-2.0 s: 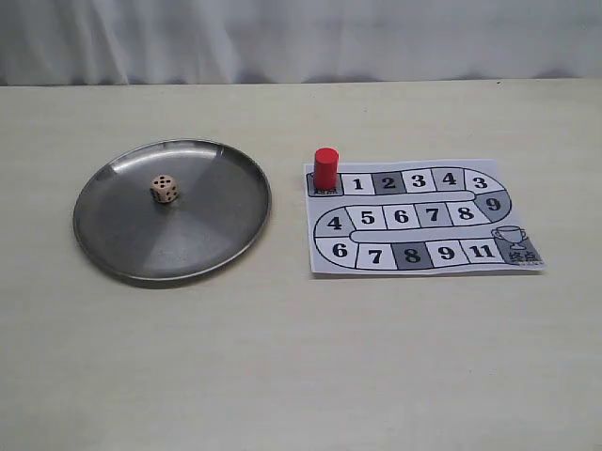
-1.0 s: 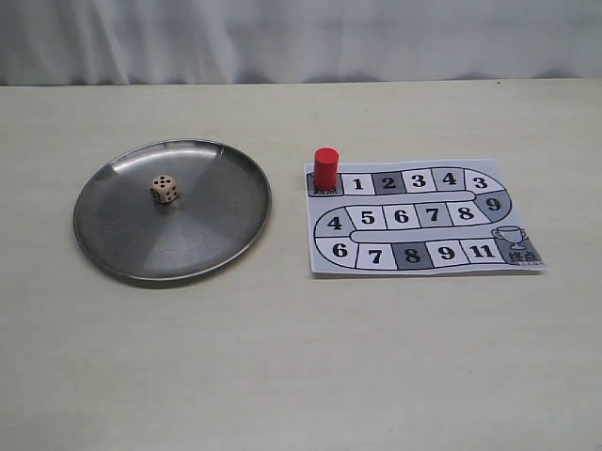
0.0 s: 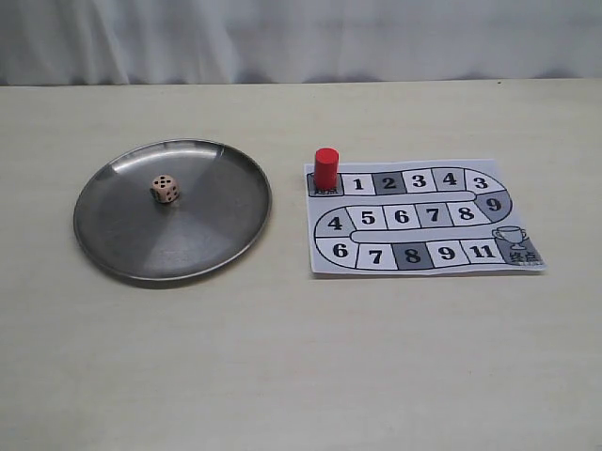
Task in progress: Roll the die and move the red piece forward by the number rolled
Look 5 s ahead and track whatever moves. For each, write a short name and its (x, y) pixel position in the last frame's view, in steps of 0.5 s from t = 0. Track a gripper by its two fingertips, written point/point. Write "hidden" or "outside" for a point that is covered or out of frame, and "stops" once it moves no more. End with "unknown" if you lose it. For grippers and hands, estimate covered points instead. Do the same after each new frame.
wooden die: (165, 189) (165, 189) (165, 189) (165, 189) hidden (335, 73) (368, 121) (424, 200) (460, 252) hidden hidden
robot's right gripper: outside (577, 219)/(582, 220) (286, 170)/(320, 163) (146, 178)/(189, 158) (151, 197)/(173, 183) (230, 49)/(258, 39) (380, 173)/(405, 169) (376, 195)/(424, 186) (381, 139)/(445, 128) (467, 166)/(472, 164) (472, 284)/(475, 283)

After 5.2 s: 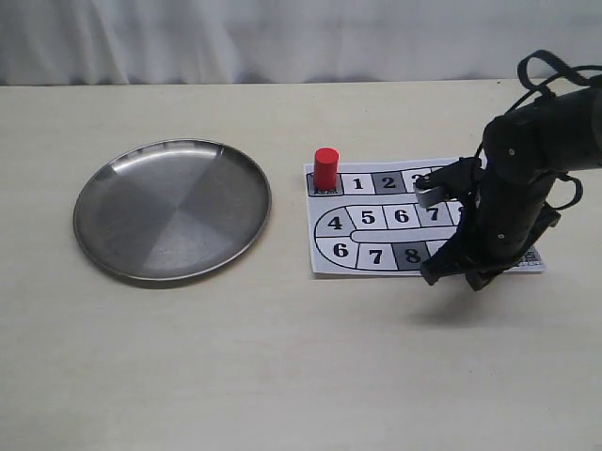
red cylinder game piece: (325, 169) (325, 169) (325, 169) (325, 169) (325, 169) (329, 153) (348, 70) (359, 151) (360, 170) stops
robot's right gripper: (476, 282)/(479, 281) (417, 182)/(439, 178) (326, 147)/(379, 135) (295, 149)/(340, 120) (306, 178)/(336, 158) (311, 173)/(332, 160) (336, 67)/(363, 57) (346, 175)/(369, 167) (346, 174)/(369, 167) outside (550, 103)/(555, 102)

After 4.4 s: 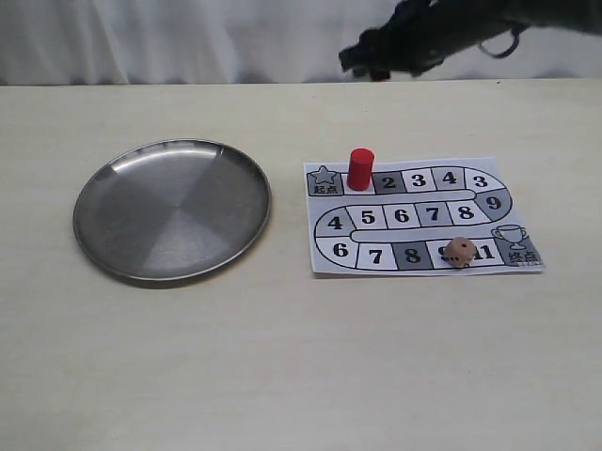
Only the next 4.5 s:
robot's right gripper: (355, 66)/(389, 58) (521, 54)/(525, 53) (598, 240)/outside outside outside outside outside stops

